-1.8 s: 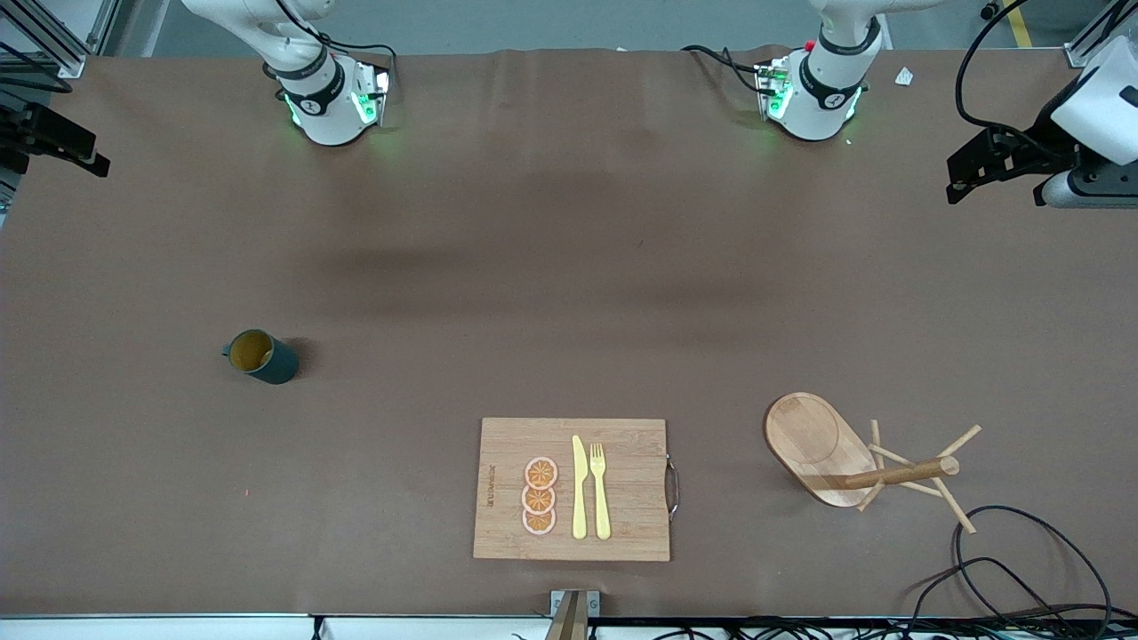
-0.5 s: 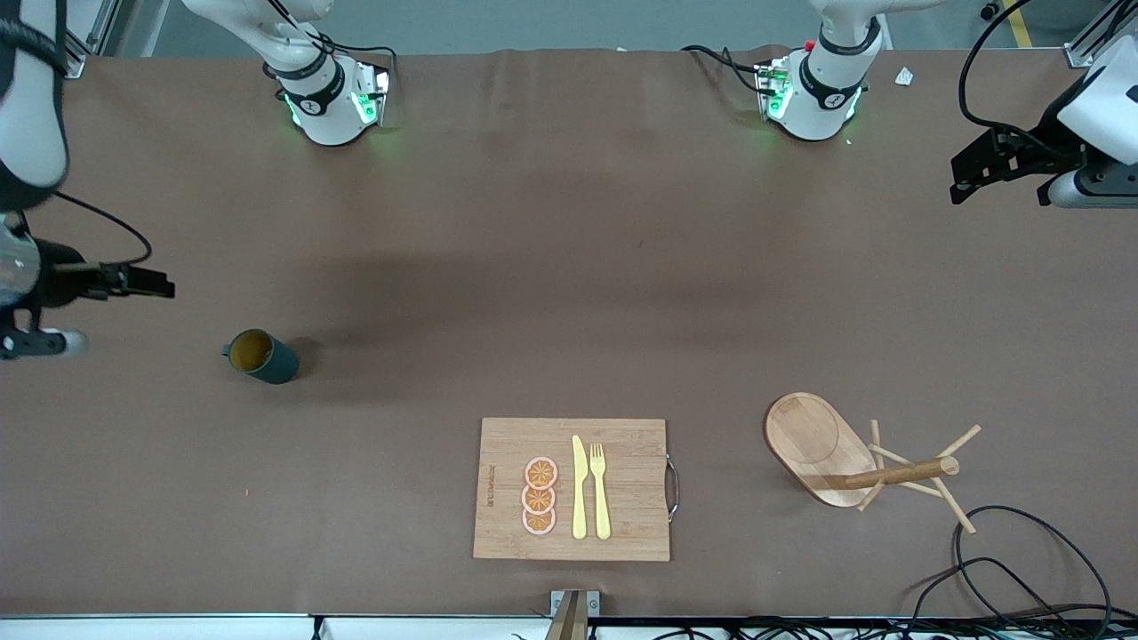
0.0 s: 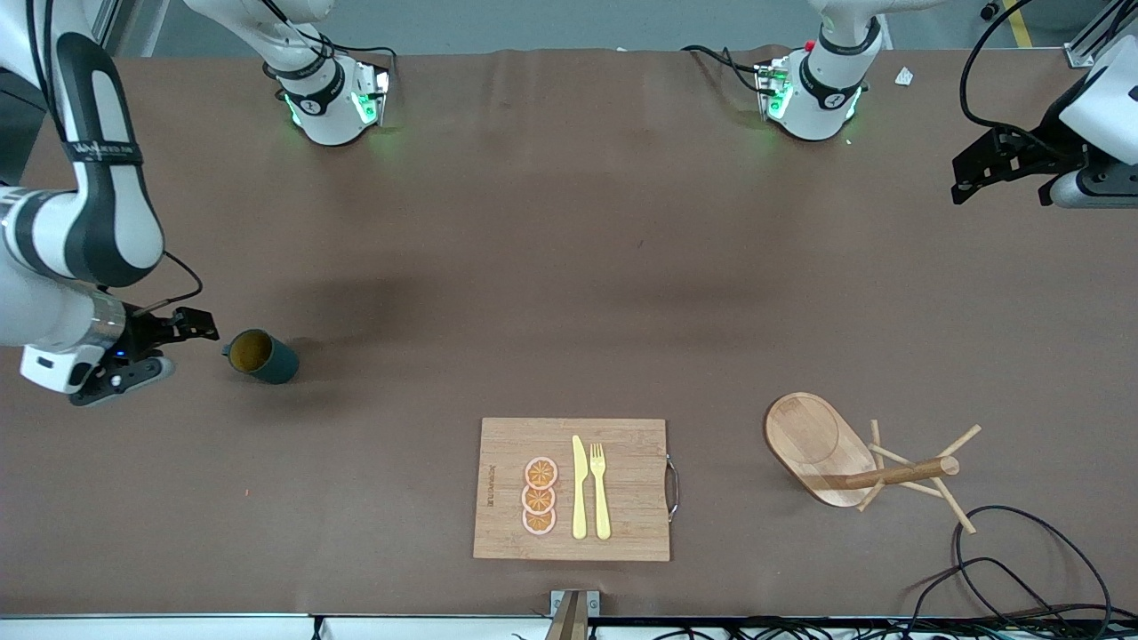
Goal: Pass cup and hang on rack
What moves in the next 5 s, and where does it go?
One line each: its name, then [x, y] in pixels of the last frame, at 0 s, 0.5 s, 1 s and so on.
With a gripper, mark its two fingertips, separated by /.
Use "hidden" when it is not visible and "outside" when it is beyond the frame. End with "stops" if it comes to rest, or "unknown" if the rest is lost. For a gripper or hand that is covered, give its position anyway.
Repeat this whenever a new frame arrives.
dark teal mug: [261, 356] [261, 356] [261, 356] [293, 346] [383, 328] [493, 308] [552, 301] [582, 298] stops
robot's left gripper: [957, 198]/[1038, 199] [958, 198]/[1039, 199] [958, 198]/[1039, 199] [958, 198]/[1039, 199] [957, 198]/[1038, 199] [956, 197]/[1037, 199] [956, 197]/[1037, 198] [956, 197]/[1036, 198] [956, 197]/[1036, 198] [948, 197]/[1028, 197] [835, 202]/[908, 191]
robot's right gripper: [160, 355]/[211, 335] [194, 374]/[239, 349] [230, 373]/[248, 362] [263, 357]/[265, 356] [361, 333]/[363, 332] [475, 305]/[477, 305] [547, 305]/[549, 306] [563, 297]/[565, 297] [559, 296]/[569, 297] [536, 295]/[582, 299] [422, 307]/[478, 304]

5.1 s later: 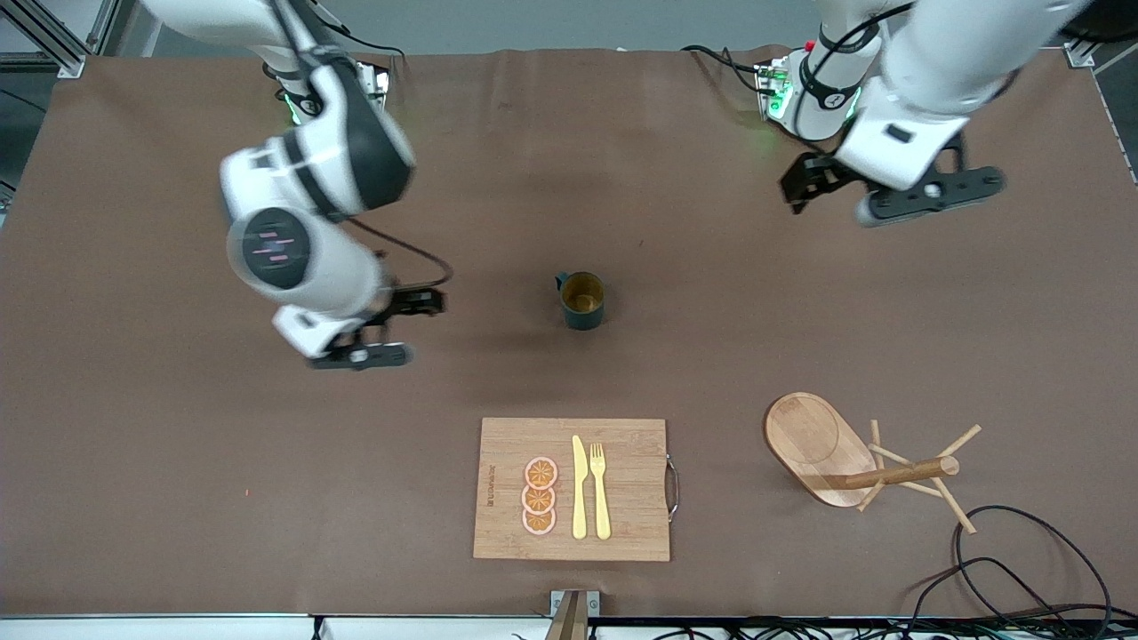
dark teal mug: [580, 299] [580, 299] [580, 299] [580, 299] [580, 299] [580, 299] [580, 300] [578, 301] [576, 302] [654, 315] [765, 359]
robot's left gripper: [799, 207]/[870, 192] [658, 230]/[718, 204] [568, 244]/[615, 214] [531, 269]/[571, 240] [540, 280]/[571, 254] [551, 289]/[576, 268] [557, 294]/[572, 280] [553, 291]/[561, 284] [549, 291]/[557, 284] [619, 300]/[628, 290] [737, 341]/[743, 329]
robot's right gripper: [375, 312]/[433, 309] [210, 305]/[272, 303] [105, 284]/[169, 281] [51, 269]/[124, 268] [58, 262]/[131, 260] [59, 257]/[129, 258] [60, 250]/[129, 251] [43, 222]/[116, 222] [43, 196]/[116, 197] [34, 184]/[108, 188] [17, 167]/[93, 171]

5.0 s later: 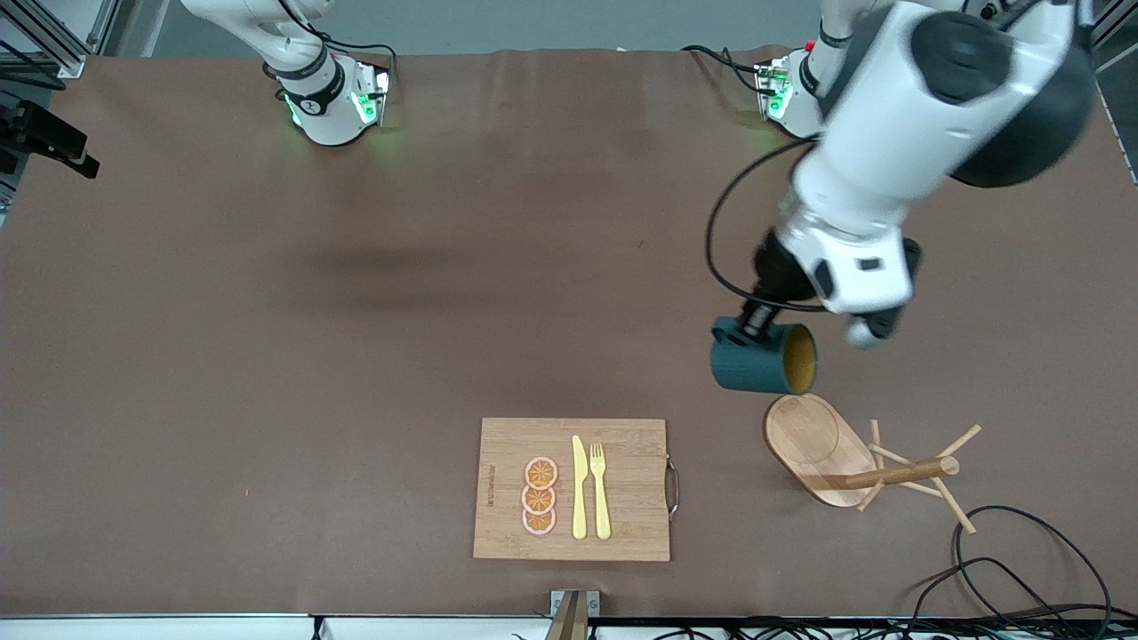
dark teal mug: [763, 357] [835, 393] [873, 426] [869, 432] [864, 433] [857, 432] [850, 438] [865, 441] [871, 444] stops
robot's left gripper: [733, 340]/[740, 328] [824, 373]/[827, 360] [880, 410]/[877, 397] [881, 419]/[877, 406] [880, 422]/[877, 409] [873, 420]/[870, 407] [865, 427]/[862, 415] [886, 434]/[883, 421] stops

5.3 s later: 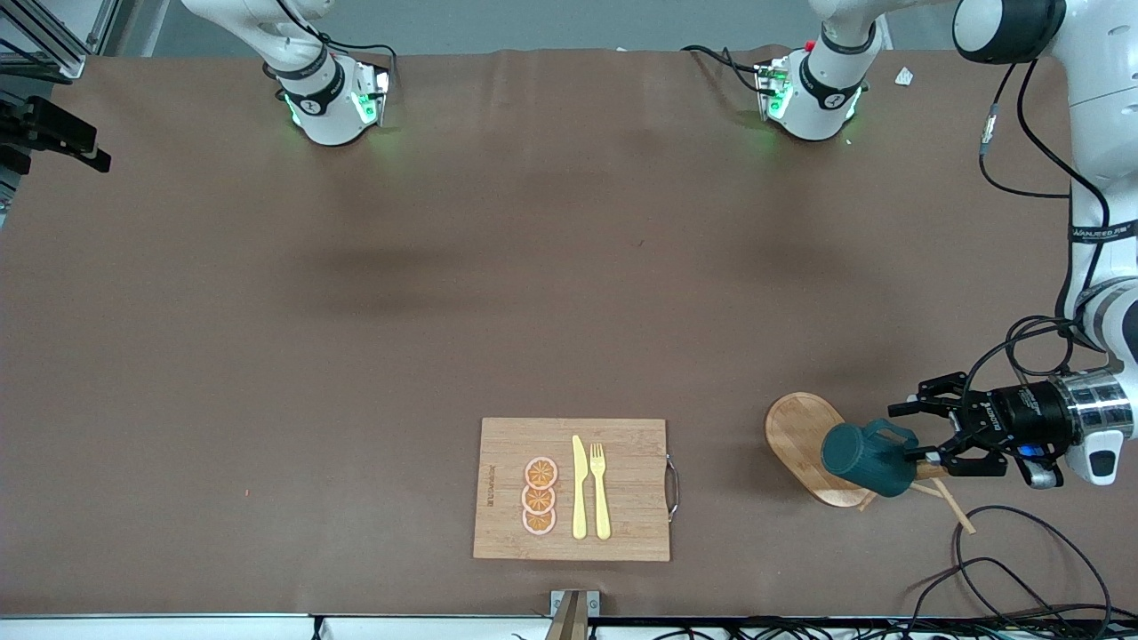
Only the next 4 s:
robot's left gripper: [905, 456]/[891, 416] [895, 427]/[898, 377] [858, 341]/[899, 306] [897, 262]/[961, 237] [940, 210]/[1013, 199] [945, 185]/[1022, 181] [947, 190]/[1025, 185] [938, 187]/[1015, 184] unknown

